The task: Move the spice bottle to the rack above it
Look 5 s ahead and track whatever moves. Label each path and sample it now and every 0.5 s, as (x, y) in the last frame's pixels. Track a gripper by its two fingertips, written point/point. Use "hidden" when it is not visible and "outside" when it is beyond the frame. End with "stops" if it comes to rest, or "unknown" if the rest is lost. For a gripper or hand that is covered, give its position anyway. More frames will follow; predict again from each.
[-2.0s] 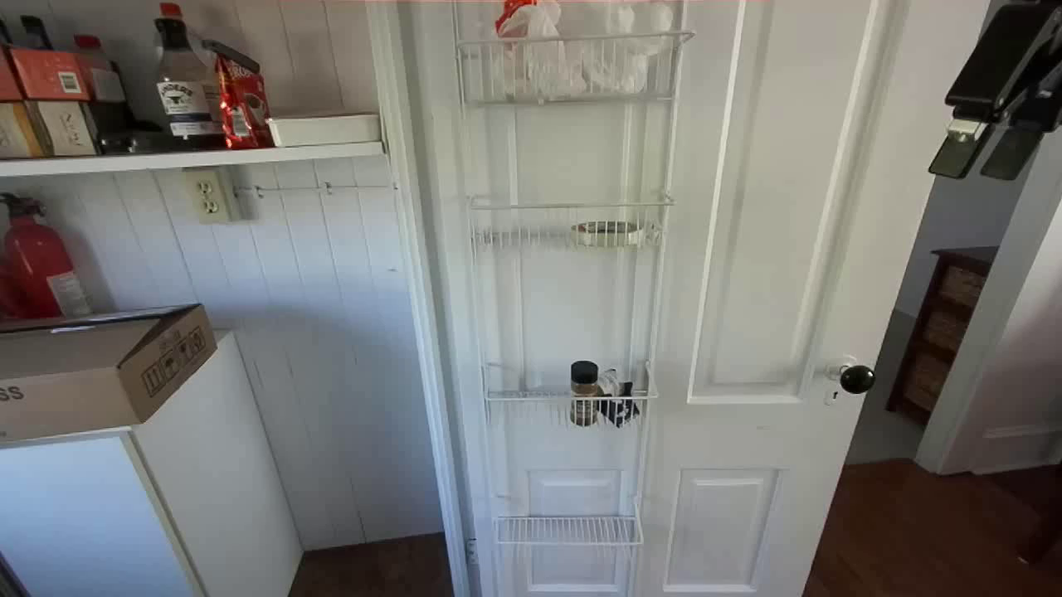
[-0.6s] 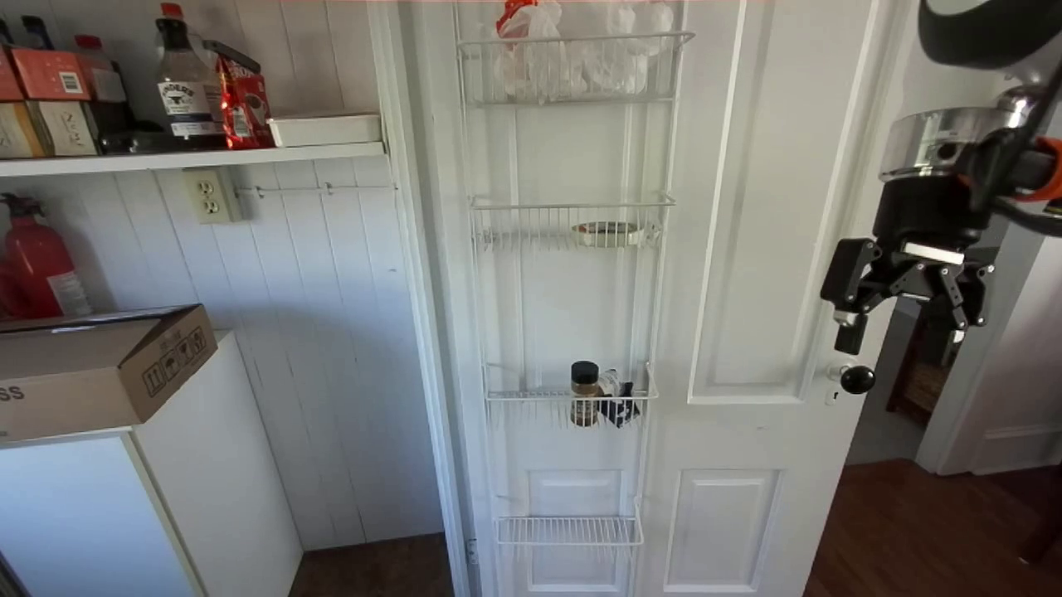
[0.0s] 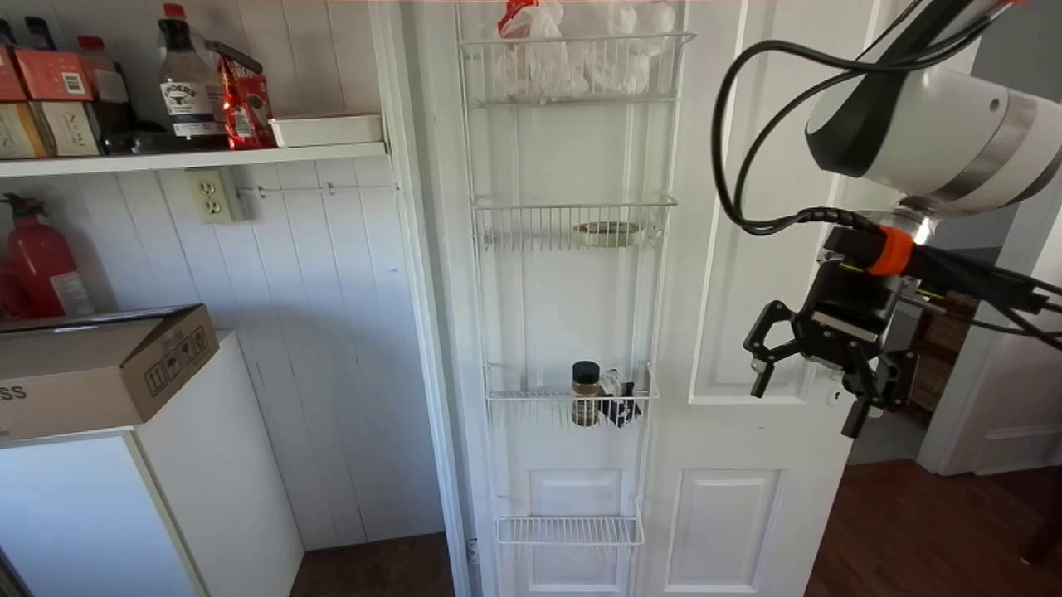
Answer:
gripper: (848, 433)/(762, 397) (832, 440)/(748, 401) (825, 470)/(741, 427) (750, 471)/(688, 420) (681, 422)/(654, 375) (673, 415)/(652, 370) (662, 422)/(648, 380) (626, 397)/(627, 362) (612, 394)/(620, 361) (597, 396)/(608, 365) (583, 387)/(601, 360)

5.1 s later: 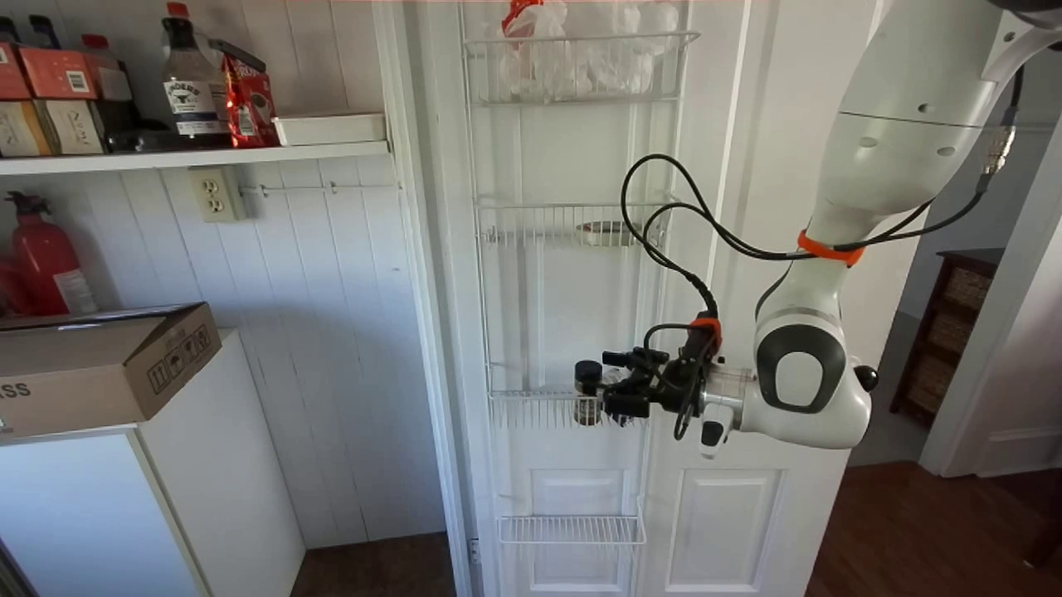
spice bottle with black cap: (587, 393) (587, 393) (587, 393) (591, 388) (608, 380) (632, 373) (667, 366) (682, 359) (694, 313) (704, 261) (710, 225)
gripper: (583, 385)/(601, 358) (580, 377)/(599, 355) (580, 372)/(592, 359) (582, 372)/(593, 359) (600, 348)/(605, 333) (634, 354)/(631, 336) (674, 350)/(662, 332) (692, 337)/(677, 320) (695, 301)/(681, 284) (718, 237)/(703, 223) (727, 202)/(709, 191)

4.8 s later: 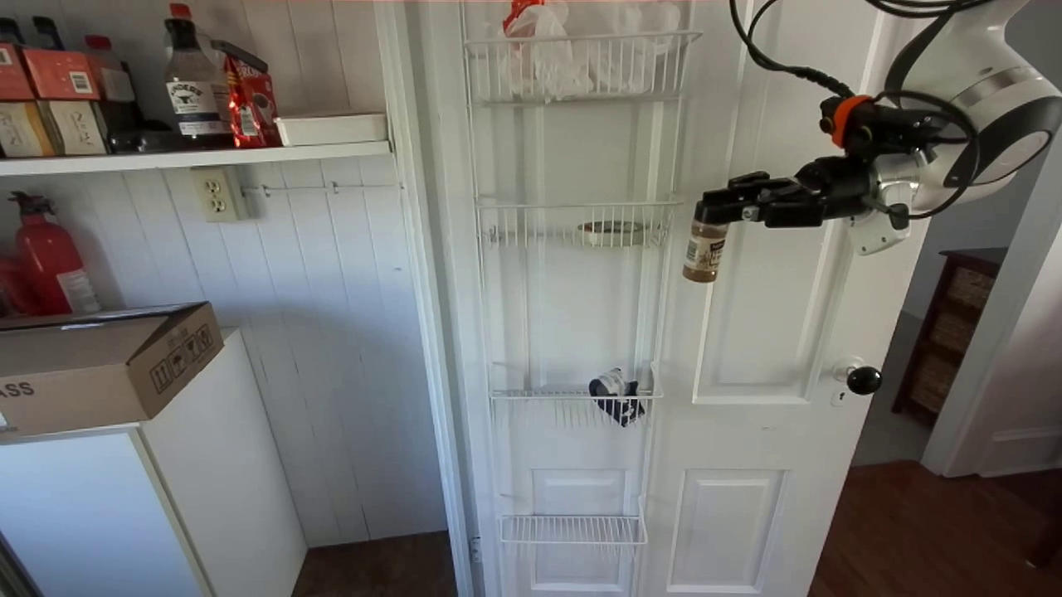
spice bottle with black cap: (707, 242) (714, 200) (711, 158) (695, 137) (679, 143) (664, 154) (644, 160) (630, 173) (620, 191) (615, 198) (614, 199)
gripper: (721, 215)/(705, 203) (735, 172)/(713, 163) (737, 123)/(714, 119) (719, 87)/(700, 85) (700, 111)/(685, 107) (683, 117)/(671, 114) (661, 126)/(654, 122) (644, 143)/(642, 137) (633, 164)/(633, 155) (630, 175)/(631, 158) (650, 177)/(643, 154)

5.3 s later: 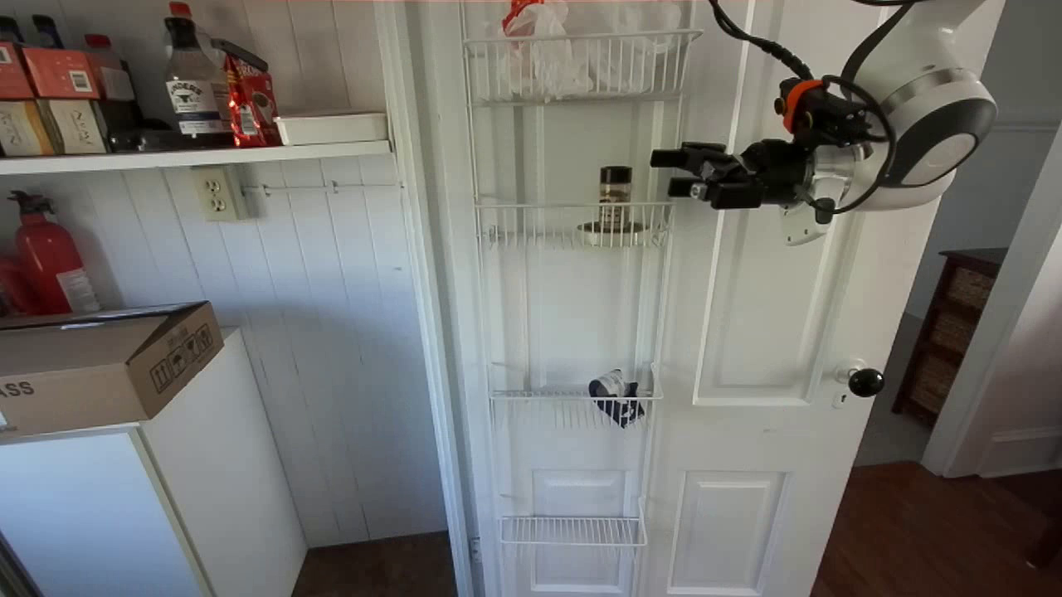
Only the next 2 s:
gripper: (669, 187)/(652, 161) (729, 206)/(689, 166) (774, 179)/(741, 116) (795, 165)/(782, 84) (808, 160)/(801, 81)

